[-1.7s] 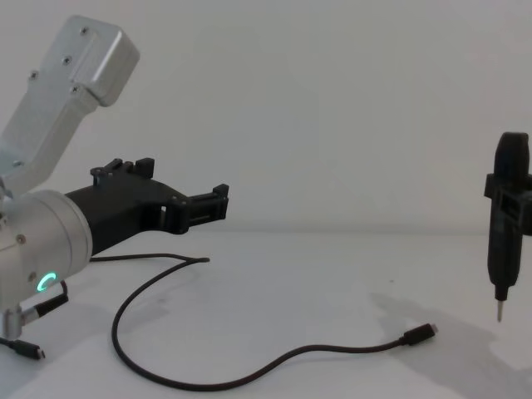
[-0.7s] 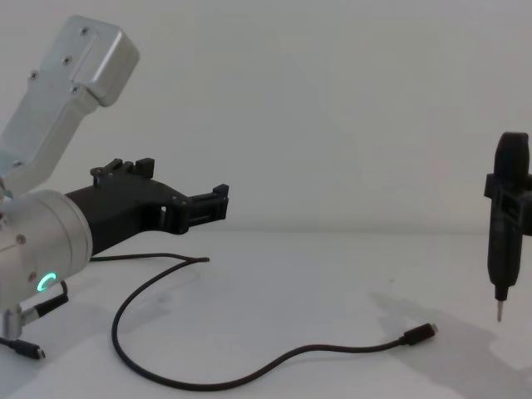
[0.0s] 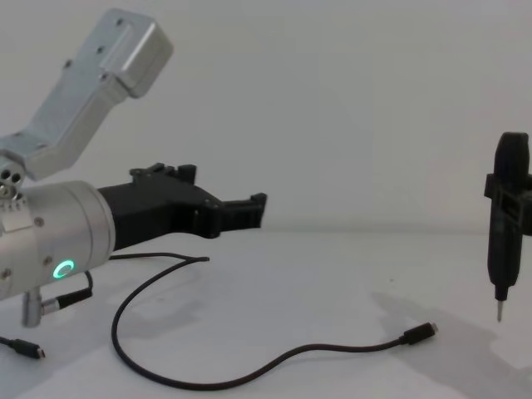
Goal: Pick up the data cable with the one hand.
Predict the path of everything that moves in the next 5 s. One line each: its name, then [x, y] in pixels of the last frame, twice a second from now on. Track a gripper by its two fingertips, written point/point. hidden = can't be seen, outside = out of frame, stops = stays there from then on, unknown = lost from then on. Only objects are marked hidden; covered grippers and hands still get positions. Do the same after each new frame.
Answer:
black data cable: [199, 334] [199, 334] [199, 334] [199, 334] [199, 334] [199, 334] [199, 334] [199, 334] [198, 335] [198, 332] [202, 322]
black voltage tester pen: [507, 218] [507, 218] [507, 218] [507, 218] [507, 218] [507, 218] [507, 218] [507, 218] [507, 218] [507, 215] [507, 202]
left gripper: [260, 210]/[189, 177] [284, 252]/[221, 215] [308, 293]/[252, 254] [332, 334]/[284, 292] [340, 355]/[291, 312] [346, 367]/[298, 326] [347, 370]/[304, 333] [336, 361]/[314, 341] [325, 354]/[319, 345] [325, 346]/[321, 339] [332, 328]/[328, 321]
right gripper: [498, 194]/[490, 185] [498, 194]/[490, 185] [498, 194]/[490, 185] [498, 194]/[490, 185] [498, 194]/[490, 185] [498, 194]/[490, 185] [498, 194]/[490, 185] [498, 194]/[490, 185] [498, 194]/[490, 185] [498, 191]/[491, 182] [500, 176]/[491, 169]

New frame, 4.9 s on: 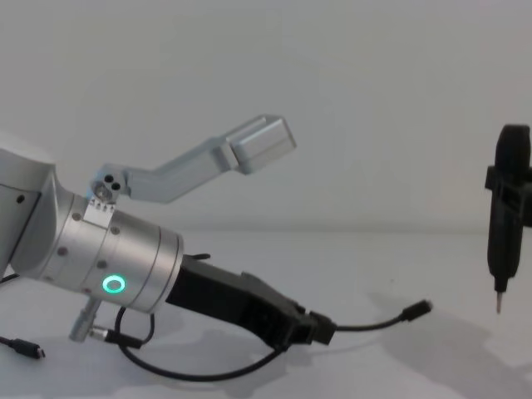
black data cable: [200, 325] [206, 310] [213, 294] [219, 278] stops
black voltage tester pen: [507, 209] [505, 171] [504, 132] [502, 93] [501, 94] [500, 95] [501, 95] [505, 94] [502, 96] [497, 100] [494, 101]
left gripper: [330, 333]/[326, 327] [340, 306]/[336, 300] [350, 280]/[346, 272] [360, 253]/[356, 245] stops
right gripper: [500, 185]/[491, 177] [501, 143]/[492, 136] [502, 102]/[493, 95] [504, 61]/[494, 54] [502, 63]/[492, 56] [501, 65]/[491, 58] [502, 65]/[492, 59] [506, 64]/[496, 58] [503, 66]/[493, 60] [497, 70]/[489, 64] [494, 72]/[486, 65]

